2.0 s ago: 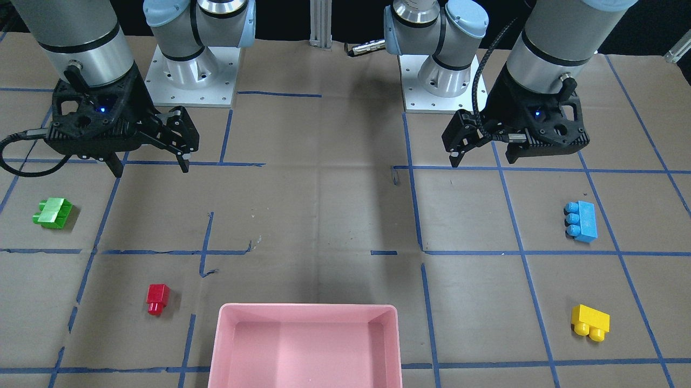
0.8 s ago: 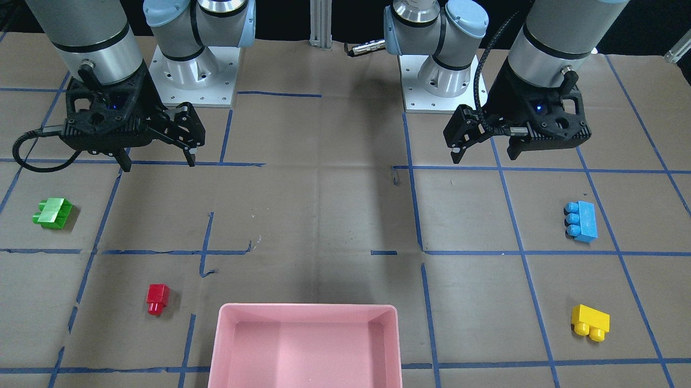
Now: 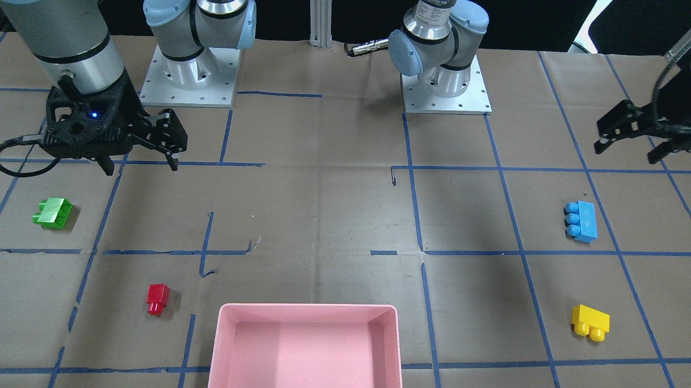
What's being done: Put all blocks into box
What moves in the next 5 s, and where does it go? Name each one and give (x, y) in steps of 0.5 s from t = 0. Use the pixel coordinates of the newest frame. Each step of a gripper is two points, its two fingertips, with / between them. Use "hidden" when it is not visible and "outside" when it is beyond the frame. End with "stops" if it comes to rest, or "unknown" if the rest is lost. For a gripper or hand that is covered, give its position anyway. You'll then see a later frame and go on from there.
green block: (53, 213) (53, 213) (53, 213) (53, 213) (53, 213) (53, 213) (53, 213) (52, 215) (51, 215) (45, 214) (23, 209)
blue block: (581, 221) (581, 221) (581, 221) (581, 221) (581, 221) (581, 221) (581, 221) (584, 222) (589, 225) (599, 229) (625, 238)
robot's left gripper: (645, 161)/(596, 152) (690, 167)/(645, 155) (664, 201)/(623, 190) (629, 227)/(591, 216) (608, 229)/(573, 218) (601, 231)/(566, 220) (596, 228)/(563, 218) (593, 228)/(562, 218) (586, 227)/(568, 221) (583, 225)/(579, 224) (598, 228)/(595, 227)
robot's right gripper: (173, 168)/(114, 172) (88, 165)/(24, 172) (12, 169)/outside (25, 179)/outside (40, 196)/outside (53, 216)/(10, 215) (61, 219)/(20, 218) (64, 214)/(26, 212) (69, 214)/(33, 213) (67, 213)/(37, 212) (61, 212)/(35, 211)

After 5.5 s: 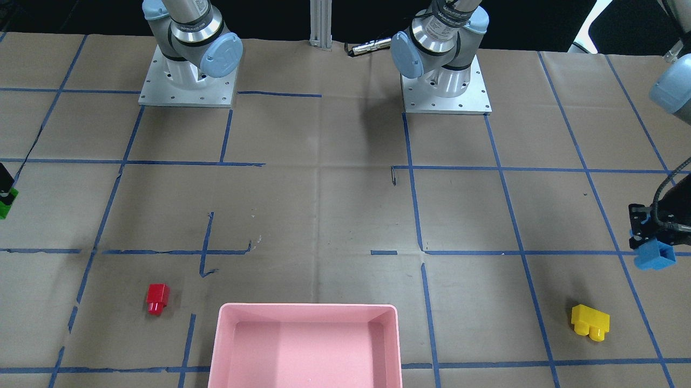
green block: (0, 203) (31, 212) (62, 220) (93, 229) (144, 256) (195, 284) (229, 309) (254, 332) (278, 355) (288, 364) (288, 364)
blue block: (652, 248) (564, 287) (475, 326) (387, 365) (371, 367) (358, 367) stops
robot's left gripper: (633, 247)/(629, 246) (577, 294)/(572, 294) (443, 331)/(439, 331) (375, 350)/(371, 350) (359, 360)/(350, 362) (378, 359)/(337, 368) (477, 339)/(424, 348) (601, 311)/(548, 313) (682, 291)/(636, 299) outside/(672, 309) (660, 274)/(659, 318)
robot's right gripper: (9, 203)/outside outside (33, 212)/outside (112, 226)/(76, 229) (175, 254)/(141, 258) (215, 274)/(181, 283) (267, 311)/(234, 324) (309, 342)/(277, 358) (315, 342)/(273, 364) (268, 331)/(213, 353) (169, 294)/(105, 305)

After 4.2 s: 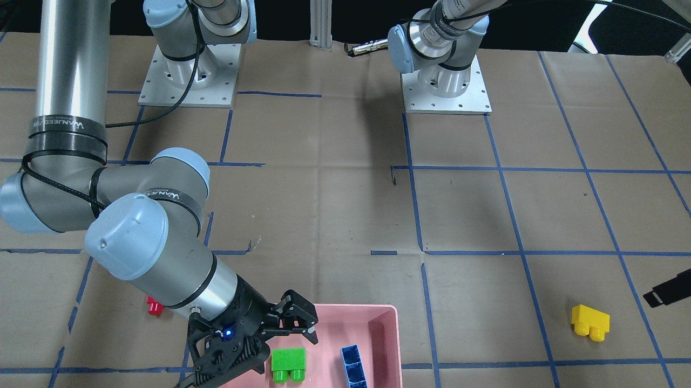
red block: (158, 299) (158, 299) (158, 299) (158, 299) (158, 299) (158, 299) (158, 299) (156, 299) (148, 301) (141, 304) (154, 312)
yellow block: (591, 322) (591, 322) (591, 322) (591, 322) (591, 322) (591, 322) (589, 323) (591, 326) (608, 331) (625, 336) (590, 339)
robot's left gripper: (689, 285)/(649, 301) (690, 271)/(678, 311) (644, 283)/(645, 326) (618, 300)/(619, 340) (601, 309)/(602, 349) (591, 309)/(591, 347) (590, 308)/(590, 345) (583, 316)/(583, 340) (591, 320)/(592, 346) (619, 324)/(622, 353) (591, 327)/(588, 358)
robot's right gripper: (310, 339)/(262, 365) (227, 315)/(167, 332) (150, 291)/(87, 302) (158, 303)/(104, 311) (163, 291)/(116, 296) (168, 284)/(124, 287) (175, 289)/(131, 292) (180, 294)/(143, 296) (171, 294)/(155, 295) (156, 299)/(138, 300) (166, 305)/(146, 308)

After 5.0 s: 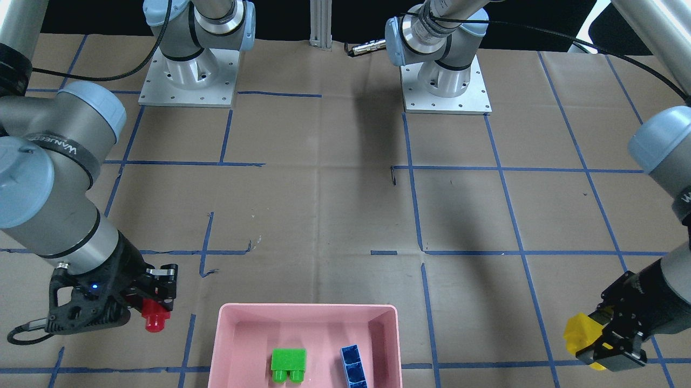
red block: (155, 313) (198, 337) (240, 362) (283, 386) hidden hidden hidden hidden hidden hidden hidden
yellow block: (587, 339) (551, 340) (514, 340) (477, 341) (420, 342) (370, 349) (339, 366) (317, 378) stops
robot's left gripper: (587, 327)/(583, 358) (557, 329)/(544, 355) (523, 328)/(499, 345) (481, 325)/(452, 335) (433, 323)/(402, 330) (377, 341)/(346, 348) (365, 363)/(331, 371) (399, 360)/(348, 372) (475, 291)/(420, 296) (495, 209)/(443, 206) (489, 168)/(438, 162)
robot's right gripper: (171, 306)/(151, 309) (262, 334)/(244, 338) (306, 354)/(285, 360) (306, 349)/(258, 364) (266, 359)/(217, 375) (168, 347)/(109, 359) (141, 269)/(77, 276) (180, 181)/(120, 188) (226, 152)/(175, 159) (220, 146)/(169, 151) (211, 137)/(157, 140)

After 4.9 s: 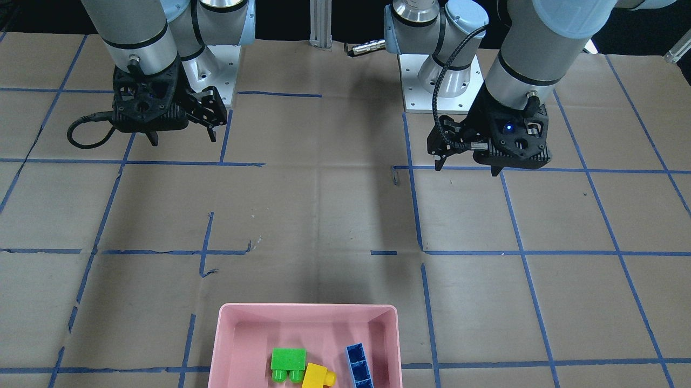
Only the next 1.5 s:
robot's left gripper: (489, 174)/(438, 169) (492, 160)/(440, 153) (501, 160)/(447, 151) (503, 162)/(448, 153)

